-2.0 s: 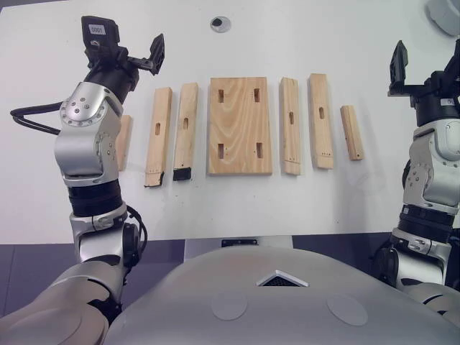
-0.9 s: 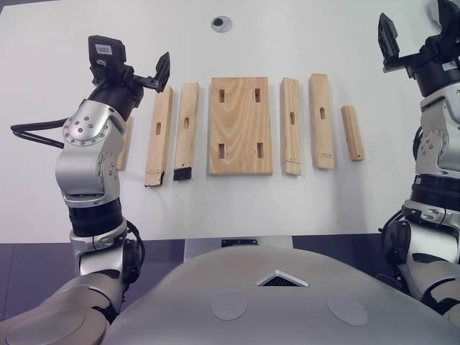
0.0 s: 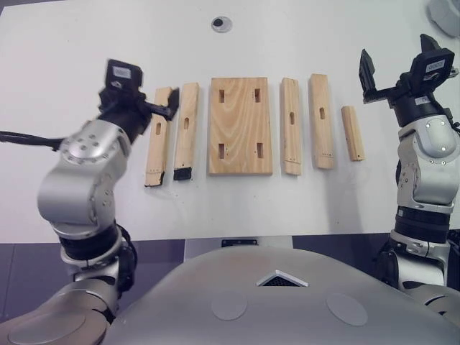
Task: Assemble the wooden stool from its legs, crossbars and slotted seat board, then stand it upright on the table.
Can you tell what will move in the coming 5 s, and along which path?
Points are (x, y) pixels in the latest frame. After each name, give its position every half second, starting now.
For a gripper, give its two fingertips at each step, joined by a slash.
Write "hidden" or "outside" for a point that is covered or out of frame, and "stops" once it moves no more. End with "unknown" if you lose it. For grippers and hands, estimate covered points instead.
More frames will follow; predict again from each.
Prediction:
short wooden crossbar: hidden hidden (121, 143) (137, 89) (175, 18) (262, 17) (279, 17) (332, 16) (323, 68) (315, 96) (318, 99)
plain wooden leg: (290, 126) (290, 126) (290, 126) (290, 126) (290, 126) (290, 126) (290, 126) (290, 126) (290, 126) (296, 126) (306, 127)
left gripper: (126, 75)/(178, 88) (118, 102)/(158, 110) (110, 129)/(138, 133) (124, 84)/(146, 89) (167, 9)/(186, 17) (263, 1)/(281, 15) (281, 0)/(300, 15) (240, 0)/(270, 26) (185, 26)/(220, 46) (166, 41)/(201, 56) (168, 43)/(203, 58)
right gripper: (364, 49)/(422, 34) (370, 53)/(429, 40) (377, 57)/(436, 46) (370, 34)/(411, 28) (350, 0)/(367, 0) (311, 0)/(331, 0) (300, 0)/(315, 0) (349, 0)/(363, 0) (329, 51)/(342, 51) (315, 80)/(326, 81) (317, 85)/(329, 87)

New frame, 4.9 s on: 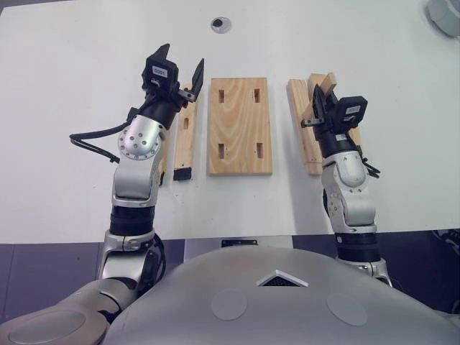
short wooden crossbar: (318, 98) (321, 103) (323, 103) (325, 105) (323, 104) (329, 95) hidden hidden hidden (228, 9) (216, 13)
plain wooden leg: (305, 127) (306, 129) (310, 129) (310, 129) (311, 127) (310, 109) (289, 50) (267, 19) (242, 30) (228, 36) (182, 35)
plain wooden leg: (323, 121) (324, 123) (336, 122) (336, 122) (338, 122) stops
left gripper: (169, 44)/(203, 58) (167, 41)/(202, 55) (168, 38)/(203, 52) (164, 40)/(200, 53) (166, 41)/(203, 54) (169, 37)/(203, 49) (181, 14)/(203, 18) (184, 0)/(199, 0) (173, 0)/(189, 0) (167, 0)/(183, 0) (137, 0)/(151, 0)
right gripper: (316, 84)/(328, 86) (318, 90)/(331, 92) (307, 106)/(333, 103) (300, 142)/(328, 135) (304, 151)/(332, 145) (310, 138)/(333, 130) (303, 87)/(329, 66) (293, 62)/(320, 33) (277, 76)/(302, 46) (268, 83)/(292, 51) (280, 116)/(302, 87)

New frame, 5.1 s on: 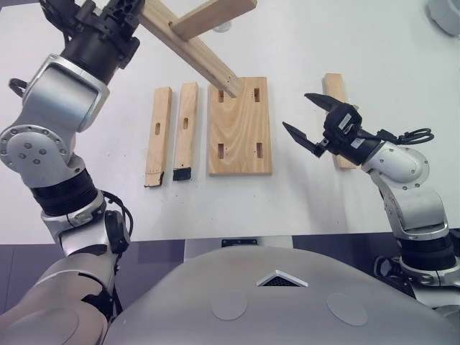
slotted wooden seat board: (240, 126) (240, 126) (240, 126) (241, 121) (243, 115) (239, 113) (237, 112) (237, 112) (234, 111) (229, 110) (236, 112)
short wooden crossbar: (214, 14) (222, 66) (206, 41) (216, 58) (226, 76) (227, 83) (224, 85) (226, 94) (223, 91) (223, 105) (231, 111)
plain wooden leg: (172, 34) (172, 50) (160, 37) (167, 48) (175, 59) (174, 62) (171, 68) (174, 78) (171, 75) (173, 84) (182, 87)
left gripper: (131, 0)/(144, 0) (141, 0)/(162, 0) (122, 0)/(140, 0) (134, 12)/(155, 9) (146, 24)/(170, 17) (149, 31)/(173, 23) (143, 36)/(167, 30) (145, 50)/(171, 44) (142, 49)/(167, 42) (149, 65)/(175, 58) (161, 69)/(187, 64)
right gripper: (282, 122)/(304, 94) (251, 149)/(264, 120) (236, 168)/(242, 142) (250, 144)/(261, 119) (263, 120)/(279, 96) (268, 149)/(280, 123) (275, 155)/(287, 131) (274, 147)/(286, 123) (276, 147)/(289, 124) (282, 147)/(297, 125) (287, 146)/(301, 124)

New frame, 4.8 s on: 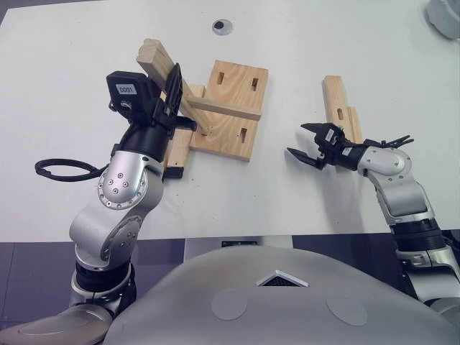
slotted wooden seat board: (230, 111) (244, 115) (248, 117) (246, 115) (245, 113) (245, 112) (247, 113) (251, 117) (253, 116) stops
short wooden crossbar: (224, 108) (240, 116) (241, 117) (234, 115) (231, 112) (231, 110) (235, 112) (244, 118) (254, 120) (265, 120) (271, 120)
plain wooden leg: (175, 87) (192, 88) (192, 89) (184, 87) (183, 83) (183, 81) (186, 84) (193, 93) (203, 100) (214, 108) (221, 113)
left gripper: (152, 68)/(178, 63) (174, 71)/(201, 66) (174, 73)/(202, 68) (166, 79)/(201, 83) (149, 40)/(196, 46) (144, 41)/(191, 57) (162, 93)/(195, 125) (180, 105)/(205, 139) (174, 112)/(203, 139) (162, 118)/(199, 135) (158, 122)/(198, 134)
right gripper: (287, 148)/(300, 126) (287, 144)/(301, 122) (284, 143)/(299, 120) (283, 141)/(298, 119) (280, 143)/(295, 120) (279, 142)/(294, 120) (282, 137)/(298, 116) (287, 132)/(303, 110) (311, 114)/(334, 94) (340, 93)/(371, 76) (357, 81)/(393, 66)

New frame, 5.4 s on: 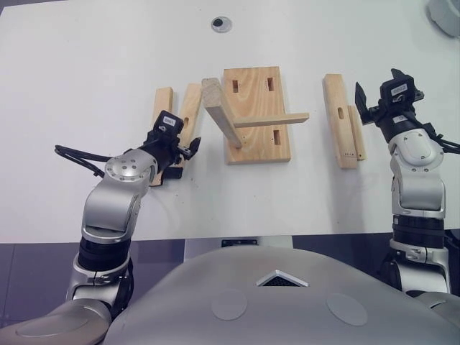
short wooden crossbar: (271, 120) (271, 120) (271, 120) (271, 120) (271, 120) (271, 120) (271, 120) (267, 119) (261, 118) (266, 117) (277, 117)
plain wooden leg: (221, 113) (221, 113) (221, 113) (221, 113) (221, 113) (221, 113) (221, 113) (217, 111) (209, 108) (215, 108) (229, 111)
wooden leg with black-taped tip: (184, 131) (183, 131) hidden hidden hidden hidden hidden (371, 65) (363, 100) (362, 96) (359, 93)
left gripper: (165, 124)/(201, 137) (162, 137)/(194, 147) outside outside outside outside outside outside (168, 69)/(197, 98) (193, 107)/(213, 135) (208, 110)/(227, 138)
right gripper: (356, 82)/(392, 69) (355, 85)/(391, 73) outside outside outside outside outside (395, 36)/(407, 40) (378, 68)/(389, 76) (377, 63)/(387, 70) (369, 60)/(380, 65)

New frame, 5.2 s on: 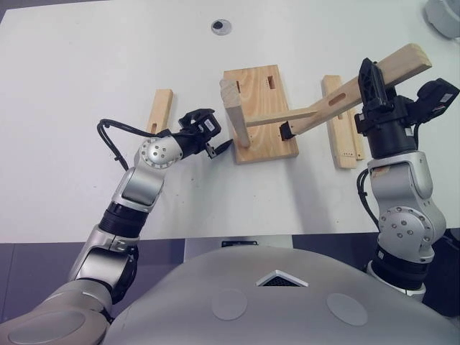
slotted wooden seat board: (259, 114) (261, 113) (261, 113) (264, 115) (261, 112) (261, 113) (261, 114) (261, 115) (260, 111) (258, 107) (257, 104)
short wooden crossbar: (281, 116) (284, 115) (285, 115) (298, 114) (285, 113) (287, 114) (290, 115) (293, 116) (286, 111) (279, 107) (273, 103)
plain wooden leg: (235, 112) (238, 111) (238, 111) (253, 117) (236, 121) (241, 121) (245, 120) (249, 119) (241, 110) (234, 102) (228, 95)
wooden leg with black-taped tip: (357, 92) (359, 93) (351, 88) (349, 98) (339, 87) (341, 89) (342, 91) (344, 93) (337, 91) (330, 89) (325, 88)
left gripper: (214, 111)/(233, 139) (217, 110)/(236, 139) (217, 111)/(236, 139) (221, 110)/(241, 138) (218, 111)/(238, 139) (216, 109)/(235, 136) (213, 107)/(233, 134) (210, 104)/(230, 132) (194, 80)/(225, 104) (178, 56)/(219, 77) (165, 37)/(215, 55)
right gripper: (366, 58)/(377, 63) (369, 60)/(380, 65) (352, 56)/(364, 58) (347, 70)/(360, 70) (329, 61)/(345, 58) (323, 68)/(346, 62) (317, 75)/(348, 66) (310, 81)/(349, 70) (303, 90)/(343, 77) (295, 98)/(336, 84) (288, 105)/(331, 89)

